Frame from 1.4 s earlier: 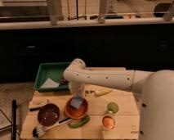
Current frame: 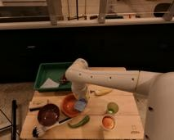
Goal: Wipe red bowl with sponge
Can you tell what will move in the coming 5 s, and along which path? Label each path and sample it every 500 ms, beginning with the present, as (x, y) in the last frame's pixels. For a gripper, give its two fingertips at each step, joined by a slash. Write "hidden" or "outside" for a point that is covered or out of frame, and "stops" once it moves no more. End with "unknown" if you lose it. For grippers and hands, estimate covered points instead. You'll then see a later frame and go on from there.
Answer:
blue sponge: (80, 105) (77, 106) (73, 108) (70, 109) (76, 105) (75, 100) (70, 100) (73, 105) (74, 102) (74, 99) (71, 103)
robot's right gripper: (82, 101)/(79, 100) (77, 96)/(75, 96) (70, 98)/(68, 98) (70, 105)/(68, 105) (77, 102)/(75, 102) (76, 95)/(74, 95) (69, 96)/(67, 96) (71, 102)/(69, 102) (78, 99)/(76, 99) (74, 94)/(72, 94) (69, 100)/(67, 100)

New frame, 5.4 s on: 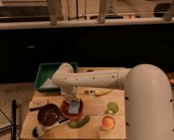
blue sponge: (74, 107) (74, 103) (73, 101) (73, 105) (77, 106) (77, 104) stops
robot's right gripper: (74, 104)/(72, 104) (79, 98)/(77, 98) (72, 96)/(70, 97) (71, 103)/(69, 103) (78, 102)/(76, 102) (77, 100)/(74, 100) stops

